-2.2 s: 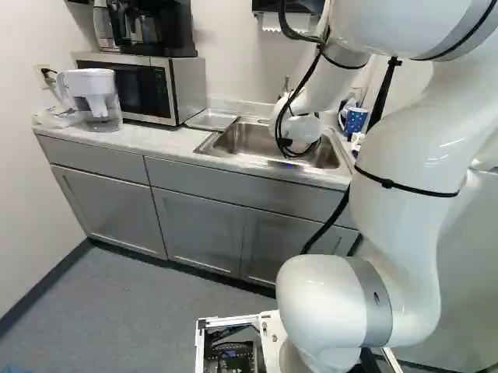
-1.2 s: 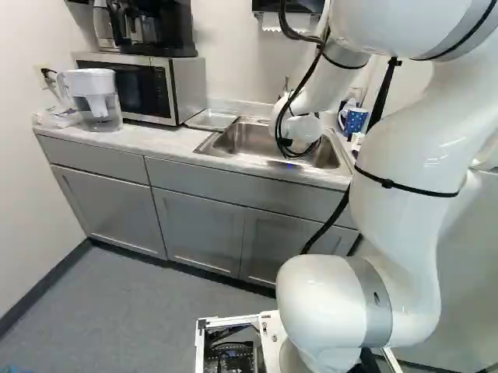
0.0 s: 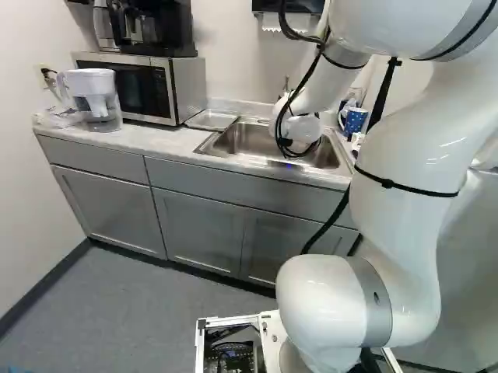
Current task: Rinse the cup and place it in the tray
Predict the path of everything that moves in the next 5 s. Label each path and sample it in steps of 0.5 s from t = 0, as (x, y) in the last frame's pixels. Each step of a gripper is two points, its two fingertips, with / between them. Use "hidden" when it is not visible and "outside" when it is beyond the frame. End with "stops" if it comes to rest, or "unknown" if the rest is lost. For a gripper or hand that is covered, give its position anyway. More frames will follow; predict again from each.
dark blue cup: (286, 128) (286, 128) (286, 128) (281, 128) (272, 127) (261, 123) (250, 116) hidden hidden hidden hidden
robot gripper: (278, 123)/(296, 125) (278, 123)/(296, 125) (278, 123)/(296, 125) (273, 122)/(291, 124) (263, 121)/(281, 124) (253, 117)/(271, 119) (242, 111)/(260, 112) (237, 107)/(254, 110) (233, 103)/(249, 109) (229, 99)/(244, 108) (230, 97)/(242, 109)

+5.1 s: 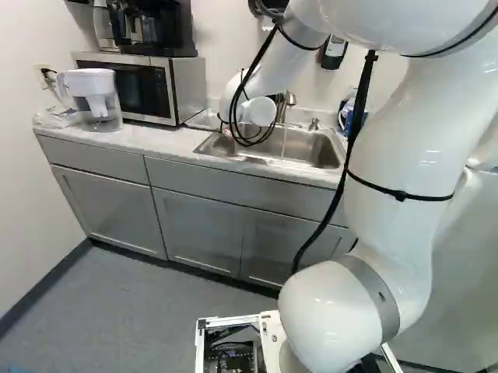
robot gripper: (230, 96)/(241, 110) (233, 96)/(239, 111) (236, 95)/(236, 112) (238, 95)/(233, 111) (240, 96)/(231, 111) (241, 97)/(231, 110) (241, 97)/(231, 110) (240, 96)/(232, 111) (239, 96)/(233, 111) (237, 96)/(235, 111) (234, 96)/(237, 111)

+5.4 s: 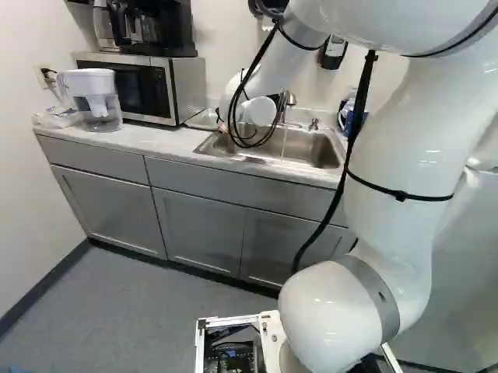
robot gripper: (233, 96)/(239, 111) (230, 97)/(242, 109) (228, 99)/(243, 108) (226, 101)/(244, 105) (225, 102)/(243, 104) (222, 101)/(240, 102) (217, 100)/(234, 102) (212, 99)/(229, 101) (211, 102)/(227, 104) stops

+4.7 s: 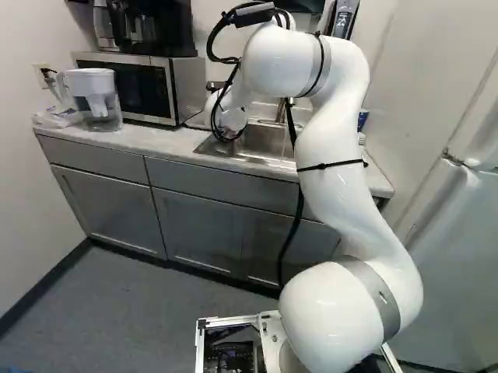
robot gripper: (209, 104)/(226, 106) (207, 104)/(230, 106) (207, 102)/(230, 104) (206, 98)/(230, 100) (206, 92)/(231, 95) (209, 86)/(234, 88) (217, 79)/(241, 81) (226, 72)/(250, 74) (237, 65)/(261, 68) (248, 61)/(273, 64) (256, 64)/(281, 66)

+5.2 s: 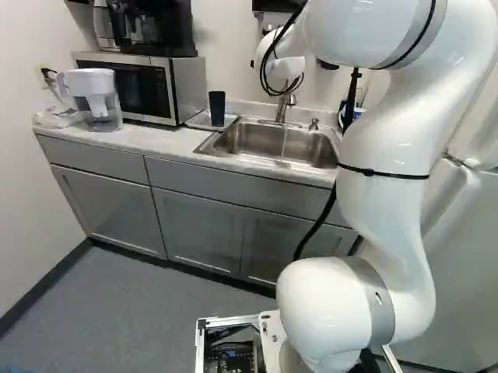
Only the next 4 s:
robot gripper: (259, 64)/(284, 68) (263, 67)/(288, 70) (263, 69)/(288, 72) (261, 72)/(286, 75) (261, 74)/(286, 77) (261, 78)/(286, 81) (261, 78)/(286, 81) (261, 70)/(286, 73) (263, 68)/(289, 71)

